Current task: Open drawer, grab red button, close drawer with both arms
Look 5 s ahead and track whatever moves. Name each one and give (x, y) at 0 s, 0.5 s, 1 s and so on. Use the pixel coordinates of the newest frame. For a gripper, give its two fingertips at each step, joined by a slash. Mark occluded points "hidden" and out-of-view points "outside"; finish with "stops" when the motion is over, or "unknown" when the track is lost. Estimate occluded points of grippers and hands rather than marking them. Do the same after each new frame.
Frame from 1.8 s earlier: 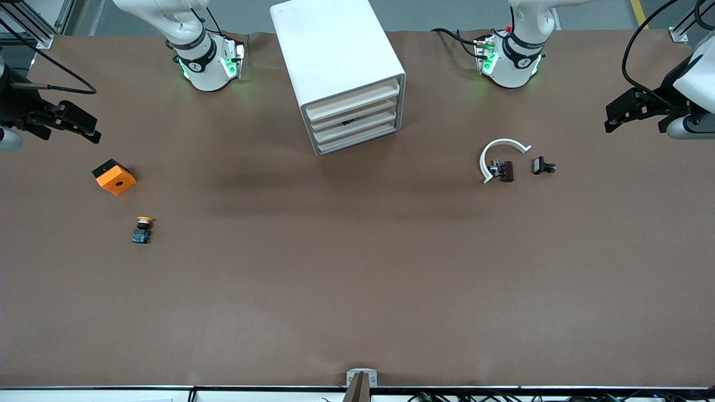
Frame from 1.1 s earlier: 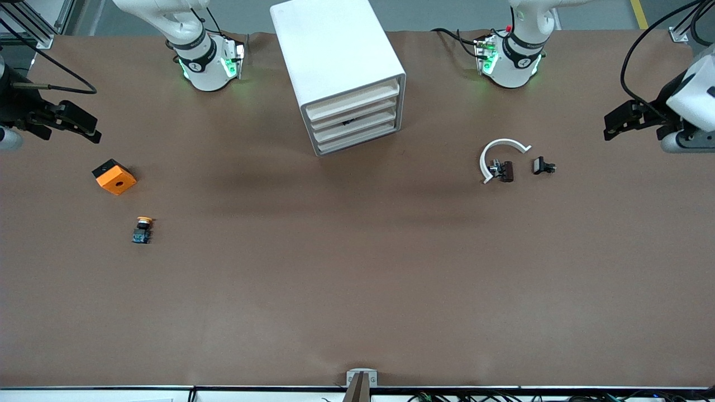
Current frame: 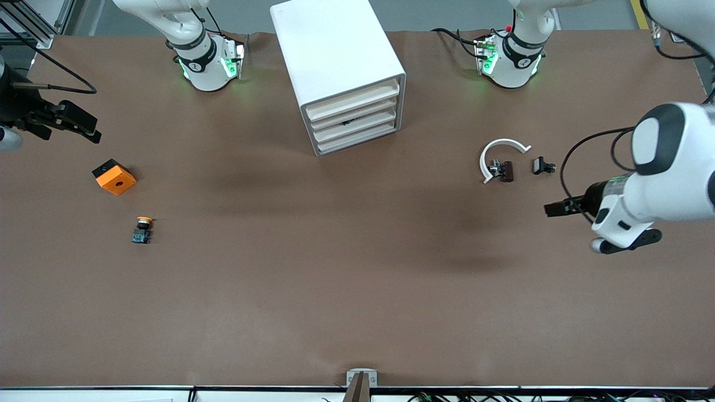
white drawer: (342, 73) (342, 73) (342, 73) (342, 73) (342, 73) (342, 73) (342, 73) (342, 73) (342, 73) (352, 99) (366, 137)
robot's left gripper: (547, 209)/(581, 201) (483, 220)/(508, 198) (443, 213)/(456, 184) (411, 195)/(415, 166) (394, 168)/(393, 142) (383, 137)/(380, 117) (375, 118)/(373, 103) (367, 112)/(366, 105) (365, 110)/(365, 107) (375, 137)/(374, 134) (395, 175)/(394, 172)
robot's right gripper: (52, 136)/(97, 139) (52, 136)/(97, 139) (52, 136)/(97, 139) (50, 136)/(96, 139) (50, 136)/(96, 139) (50, 136)/(96, 139) (51, 136)/(97, 139) (51, 136)/(97, 139) (51, 136)/(97, 139) (67, 139)/(112, 140) (130, 153)/(173, 155)

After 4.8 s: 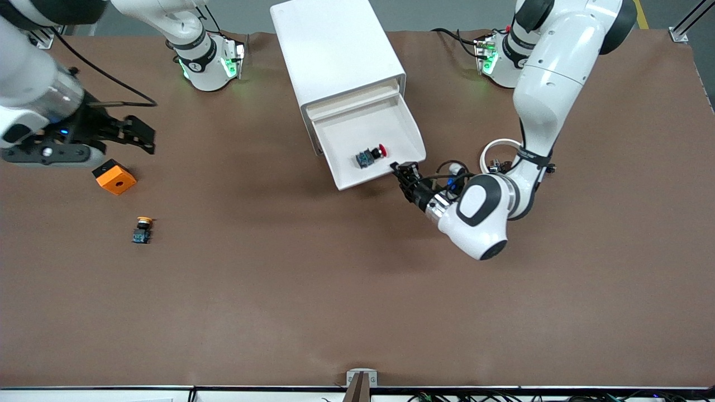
red push button: (371, 155) (372, 159) (372, 163) (373, 167) (373, 168) (373, 168) (373, 168) (373, 168) (371, 168) (364, 169) (300, 182)
robot's left gripper: (393, 169)/(392, 165) (394, 180)/(393, 175) (403, 201)/(401, 176) (439, 228)/(437, 199) (474, 242)/(475, 207) (504, 245)/(513, 210) (512, 240)/(532, 210) (521, 237)/(547, 213) (518, 243)/(547, 224) (508, 250)/(538, 233) (502, 251)/(532, 236)
robot's right gripper: (109, 151)/(154, 150) (185, 156)/(225, 168) (287, 136)/(320, 155) (320, 149)/(346, 171) (340, 155)/(364, 178) (345, 162)/(367, 185) (351, 163)/(373, 184) (363, 167)/(374, 177) (365, 168)/(375, 177) (364, 167)/(373, 177) (297, 176)/(311, 185)

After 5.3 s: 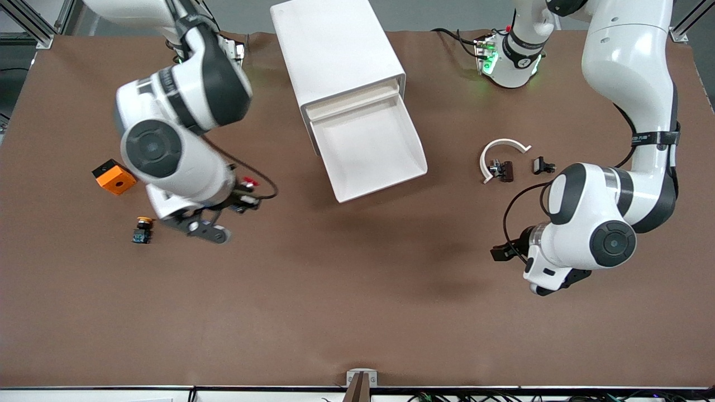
white drawer: (368, 146) (368, 146) (368, 146) (368, 146) (368, 146) (368, 146) (358, 123) (348, 93) (342, 73) stops
red push button: (245, 192) (178, 225) (168, 239) (170, 235) stops
robot's left gripper: (497, 250)/(527, 236) (473, 248)/(504, 237) (443, 241)/(474, 233) (425, 234)/(456, 228) (403, 222)/(433, 215) (385, 203)/(414, 197) (366, 175)/(395, 170) (352, 147)/(381, 142) (343, 131)/(371, 126) (351, 148)/(379, 142) (413, 219)/(442, 204)
robot's right gripper: (236, 197)/(251, 203) (155, 244)/(172, 243) (161, 246)/(176, 245) (160, 242)/(174, 241) (164, 238)/(177, 237) (161, 238)/(176, 236) (148, 238)/(178, 235) (119, 214)/(155, 209) (76, 170)/(120, 166) (39, 150)/(89, 147) (47, 152)/(95, 148)

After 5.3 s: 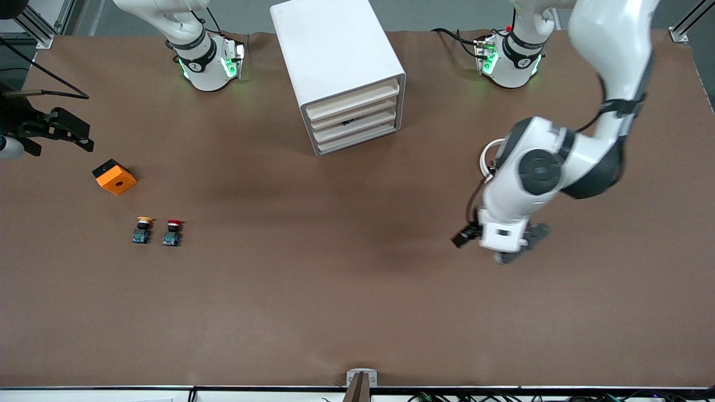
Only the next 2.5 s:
robot's left gripper: (460, 241)/(487, 222) (555, 233)/(586, 211) (599, 211)/(636, 193) (627, 164)/(673, 154) (619, 137)/(667, 131) (604, 127)/(651, 123)

